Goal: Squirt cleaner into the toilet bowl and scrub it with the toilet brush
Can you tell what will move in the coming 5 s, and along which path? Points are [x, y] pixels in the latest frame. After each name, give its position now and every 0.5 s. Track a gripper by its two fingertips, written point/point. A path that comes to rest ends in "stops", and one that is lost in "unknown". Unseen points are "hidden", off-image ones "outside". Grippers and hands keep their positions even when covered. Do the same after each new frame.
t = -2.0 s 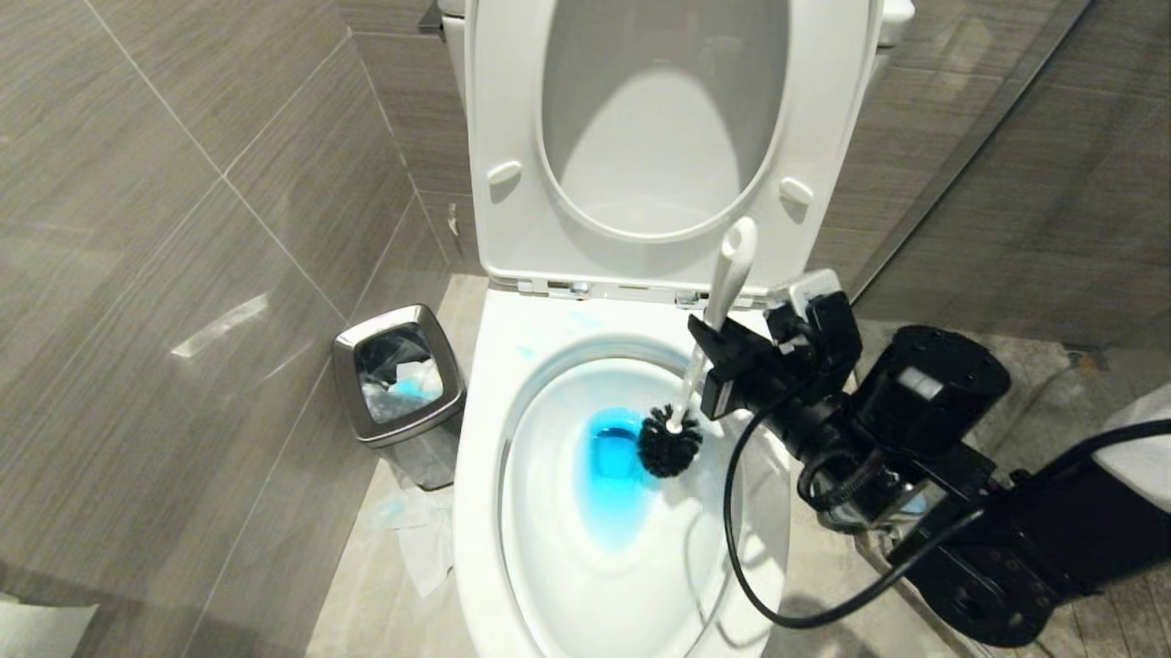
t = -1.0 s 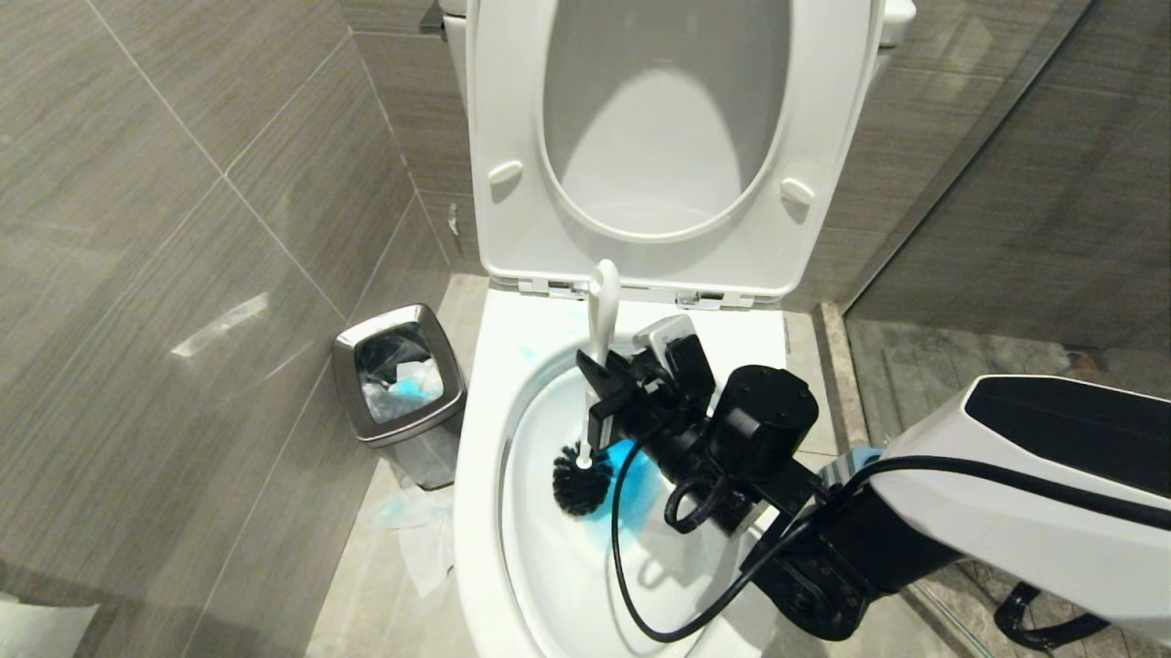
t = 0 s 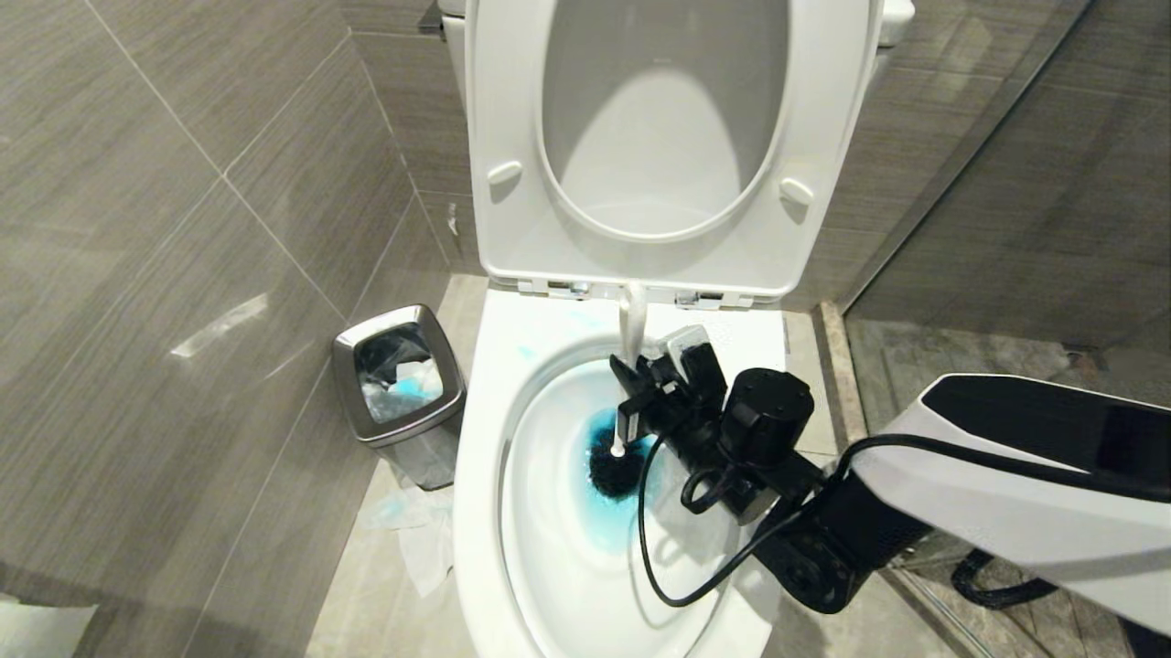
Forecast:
white toilet brush with black bristles: [624, 391] [619, 394] [625, 378] [634, 356] [645, 359] [655, 363] [666, 367] [655, 377] [648, 391] [662, 378] [683, 372]
black robot gripper: [609, 366]/[615, 356] [603, 372]/[610, 363] [610, 355]/[616, 345] [620, 332]/[625, 321] [631, 335]/[636, 324] [642, 340]/[647, 329] [653, 345]/[659, 334] [642, 357]/[648, 346] [640, 371]/[646, 362] [651, 358]/[657, 348] [668, 352]/[674, 341]

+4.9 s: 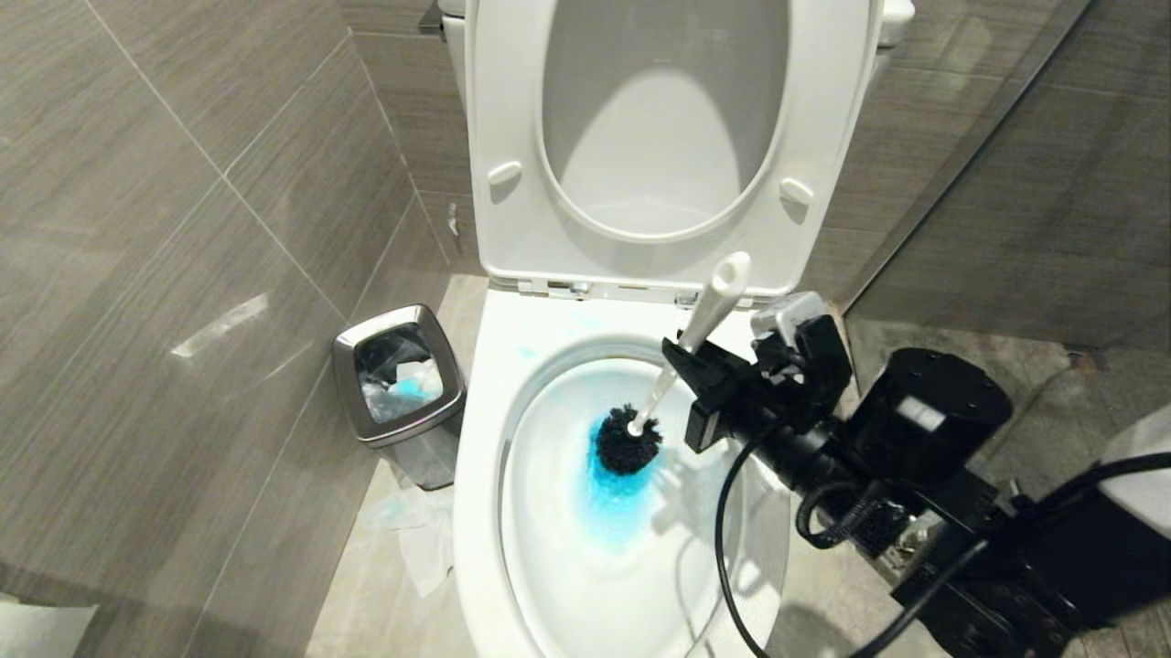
white toilet brush with black bristles: [675, 367] [728, 400] [671, 371] [609, 343] [627, 331] [662, 335] [705, 383] [653, 420] [596, 414] [626, 403] [656, 392]
black robot gripper: [661, 347]/[666, 336] [712, 380]/[719, 369] [659, 350]/[664, 339] [598, 321]/[603, 310] [616, 308]/[621, 297] [650, 311]/[656, 300] [688, 359]/[695, 347] [631, 397]/[638, 384] [576, 393]/[583, 380] [610, 383]/[617, 372] [645, 373]/[651, 363]

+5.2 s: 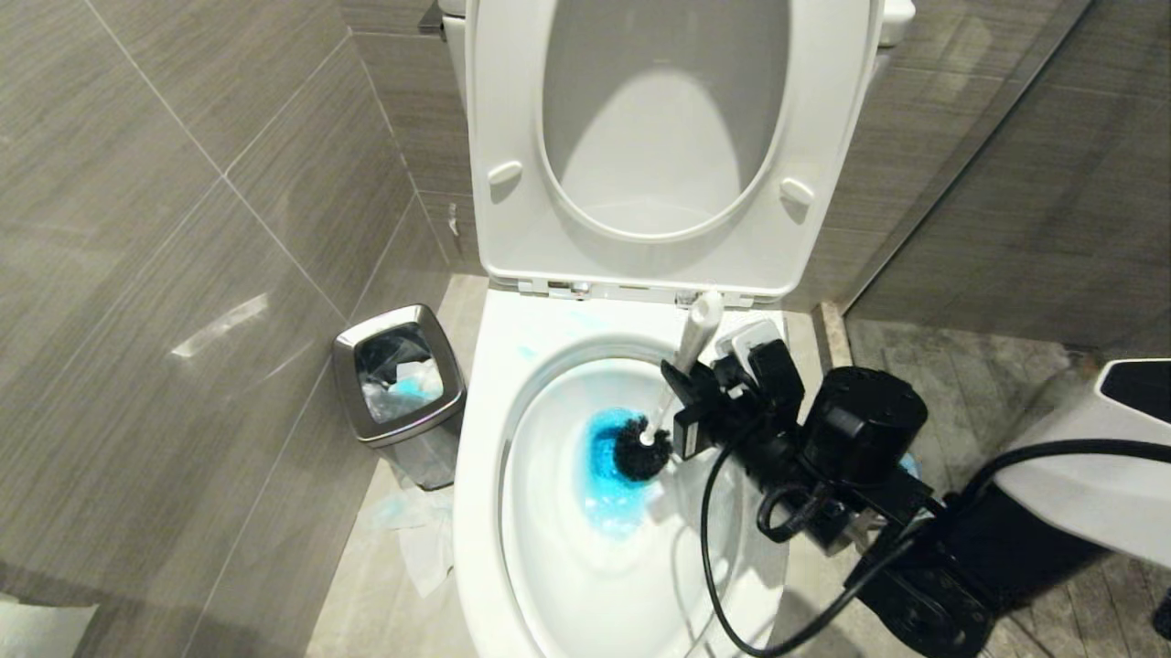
white toilet brush with black bristles: [668, 387] [645, 414] [613, 403] [613, 365] [668, 364] [713, 382] [711, 410] [678, 411] [646, 412] [640, 403] [663, 383]
black robot gripper: [659, 369]/[664, 360] [629, 394]/[636, 383] [596, 384]/[603, 372] [601, 347]/[607, 337] [658, 346]/[663, 336] [702, 364]/[707, 353] [696, 393]/[701, 383] [665, 395]/[670, 385] [633, 396]/[639, 386] [627, 386]/[633, 377] [650, 365]/[656, 354]

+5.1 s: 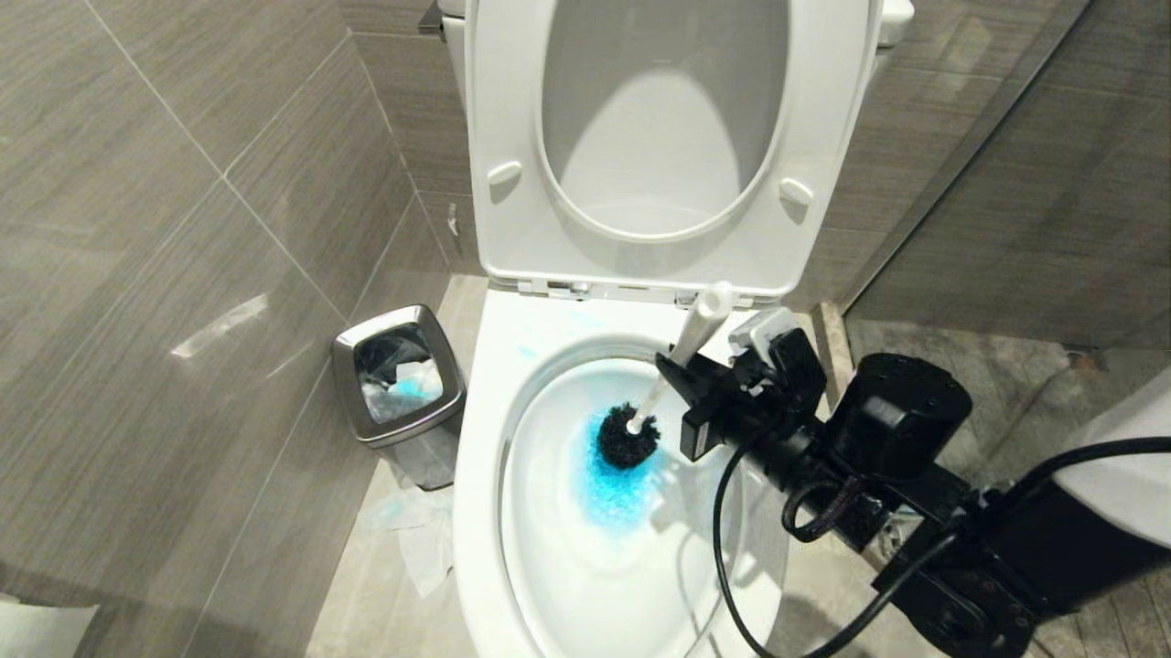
white toilet brush with black bristles: [666, 380] [654, 399] [640, 411] [665, 380] [734, 321] [822, 275] [881, 252] [919, 268] [895, 263] [870, 244] [858, 229]
black robot gripper: [653, 362]/[659, 351] [643, 381]/[648, 371] [631, 391]/[637, 381] [652, 364]/[658, 352] [704, 312]/[713, 299] [772, 269]/[783, 253] [835, 247]/[847, 228] [885, 257]/[897, 239] [856, 259]/[867, 241] [832, 238]/[843, 222] [822, 218]/[833, 201]

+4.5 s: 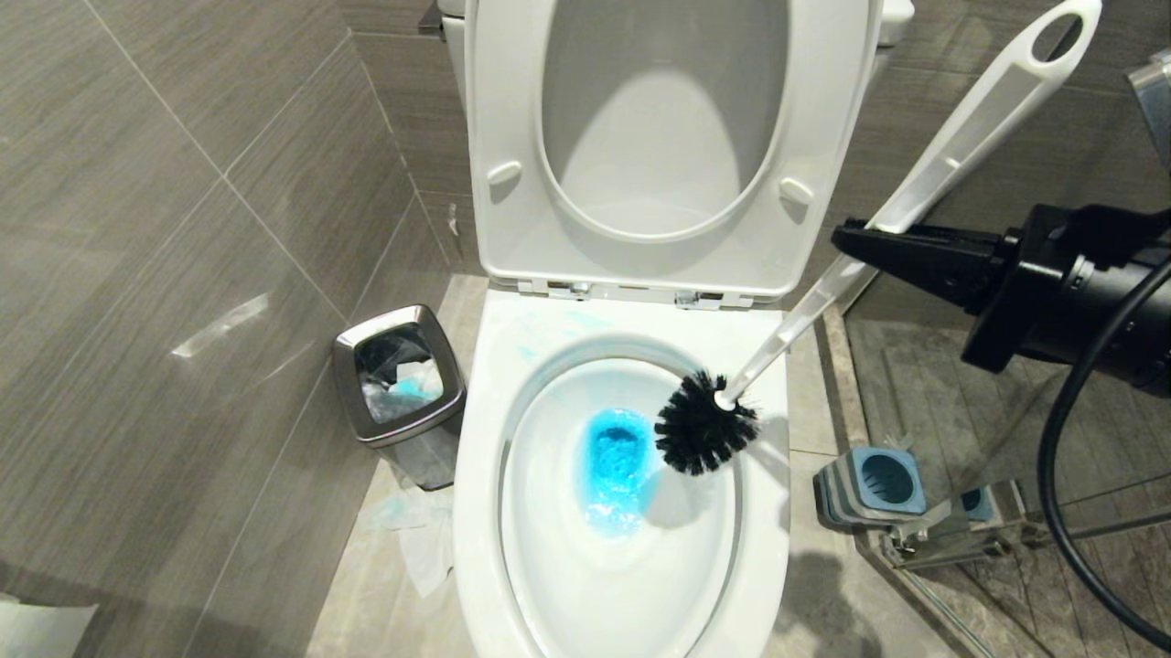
white toilet brush with black bristles: [871, 245] [859, 230] [847, 216] [852, 174] [961, 175] [1060, 224] [1069, 297] [1056, 377] [1039, 426] [1016, 430] [994, 432]
black robot gripper: [832, 239]/[843, 223] [822, 219]/[833, 202] [812, 199]/[823, 181] [837, 146]/[848, 128] [955, 146]/[966, 130] [1057, 187]/[1068, 174] [1071, 261]/[1081, 250] [1063, 344]/[1072, 334] [1048, 395]/[1057, 386] [1024, 401]/[1032, 392] [1001, 405]/[1009, 396]

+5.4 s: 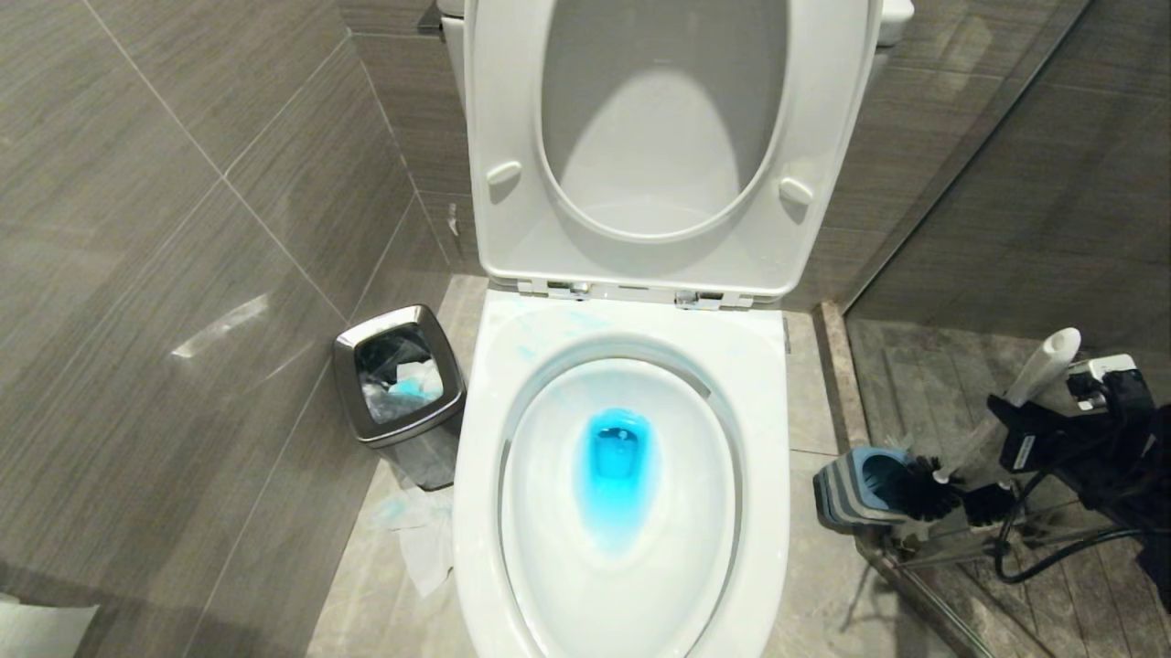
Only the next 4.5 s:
white toilet brush with black bristles: [977, 428] [958, 419] [944, 417] [944, 419] [943, 425] [939, 432] [937, 438] [935, 448] stops
black robot gripper: [986, 402]/[993, 393] [966, 392]/[973, 384] [946, 390]/[953, 381] [946, 395]/[953, 385] [942, 402]/[950, 393] [938, 411]/[945, 402] [933, 417]/[944, 410] [922, 420]/[959, 417] [917, 438]/[972, 430] [922, 457]/[991, 443]

